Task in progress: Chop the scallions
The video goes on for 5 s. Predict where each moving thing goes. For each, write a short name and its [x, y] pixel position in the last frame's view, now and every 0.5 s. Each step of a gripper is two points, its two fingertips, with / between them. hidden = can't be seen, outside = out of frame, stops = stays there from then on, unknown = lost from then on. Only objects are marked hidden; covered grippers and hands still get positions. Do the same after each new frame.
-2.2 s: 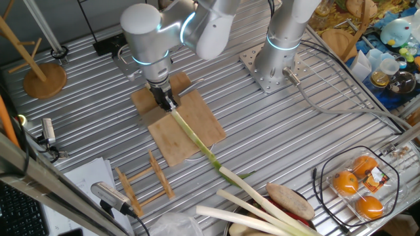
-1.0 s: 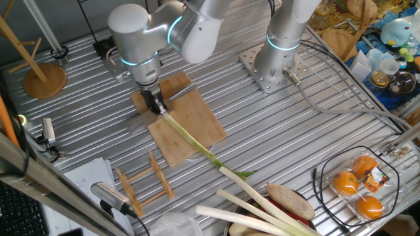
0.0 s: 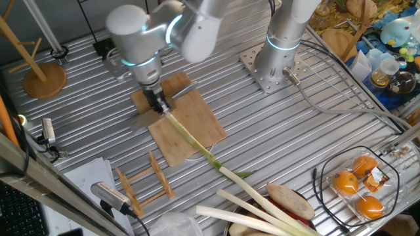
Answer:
steel knife: [161, 110] [167, 107] [168, 106] [165, 107] [162, 109] [167, 107] [168, 107] [166, 108] [161, 110] stops
gripper: [162, 116]/[162, 115] [168, 113]/[168, 112] [168, 112]/[168, 112] [166, 113]/[166, 113] [163, 115]/[162, 115] [166, 113]/[166, 113] [170, 111]/[169, 111] [165, 113]/[165, 113] [160, 115]/[159, 115] stops

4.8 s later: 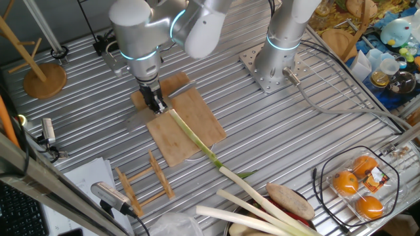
steel knife: [157, 110] [166, 109] [173, 111] [177, 114] [175, 115] [173, 112] [173, 112] [173, 111] [178, 111] [184, 110] [186, 113]
gripper: [158, 115]/[158, 114] [163, 111]/[162, 111] [173, 115]/[172, 115] [176, 119]/[175, 118] [174, 119]/[174, 119] [172, 117]/[172, 117] [173, 116]/[173, 115] [173, 115]/[173, 115] [177, 116]/[177, 116] [184, 115]/[183, 114] [186, 117]/[185, 117]

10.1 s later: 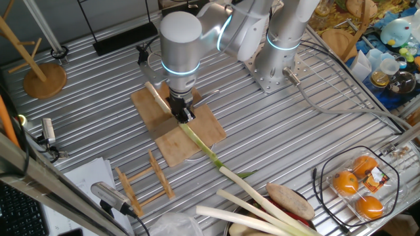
steel knife: [183, 118] [185, 117] [186, 117] [188, 116] [179, 123] [176, 125] [178, 123] [179, 121] [182, 119] stops

